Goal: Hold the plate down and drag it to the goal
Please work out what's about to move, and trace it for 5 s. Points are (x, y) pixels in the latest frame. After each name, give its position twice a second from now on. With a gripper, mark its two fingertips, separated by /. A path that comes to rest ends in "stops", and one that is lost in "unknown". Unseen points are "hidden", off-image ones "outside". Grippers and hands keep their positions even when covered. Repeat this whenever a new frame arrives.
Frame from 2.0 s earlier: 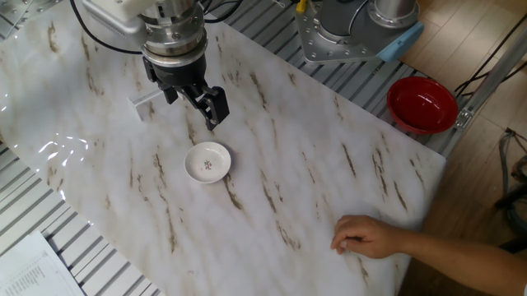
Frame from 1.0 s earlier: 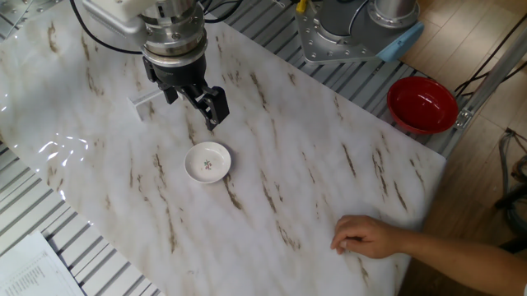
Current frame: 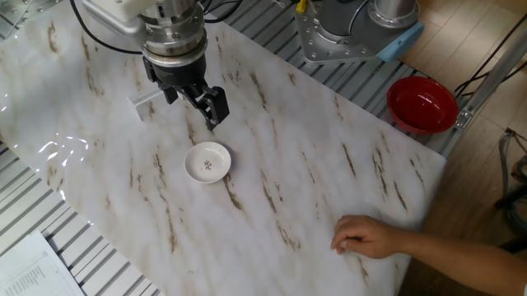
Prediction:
gripper: (183, 123)/(182, 122) (182, 125)/(181, 124) (186, 135)/(185, 134) (195, 152)/(195, 151) (201, 161)/(200, 161) (205, 155)/(205, 155) (213, 153)/(212, 152) (204, 166)/(204, 166) (206, 152)/(206, 152) (205, 143)/(204, 143) (202, 151)/(202, 151)

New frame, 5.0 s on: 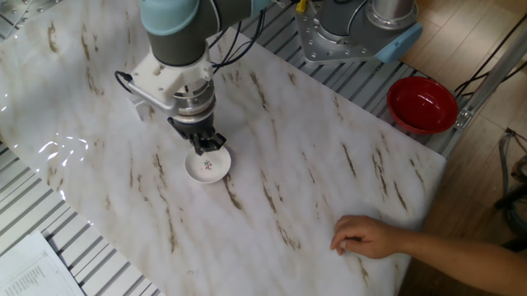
small white plate with flower motif: (207, 162) (207, 162) (204, 156) (201, 151) (196, 144) (185, 134) (175, 123) (172, 120) stops
gripper: (202, 152)/(201, 151) (203, 155)/(203, 155) (200, 154)/(200, 153) (191, 145)/(191, 144) (184, 138)/(184, 138) (175, 130)/(175, 130) (166, 121)/(165, 121) (159, 116)/(159, 116) (164, 119)/(164, 119) (175, 123)/(174, 122) (187, 132)/(187, 132)

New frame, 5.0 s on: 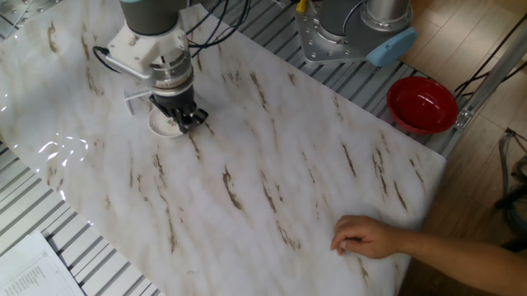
small white plate with flower motif: (170, 119) (169, 118) (167, 117) (159, 112) (153, 108) (150, 104) stops
gripper: (186, 131)/(186, 130) (191, 139)/(191, 138) (187, 135)/(187, 135) (182, 130)/(182, 130) (176, 125)/(175, 125) (171, 123)/(171, 123) (173, 125)/(172, 124) (183, 127)/(182, 127) (181, 142)/(181, 141) (192, 121)/(192, 121) (213, 111)/(213, 111)

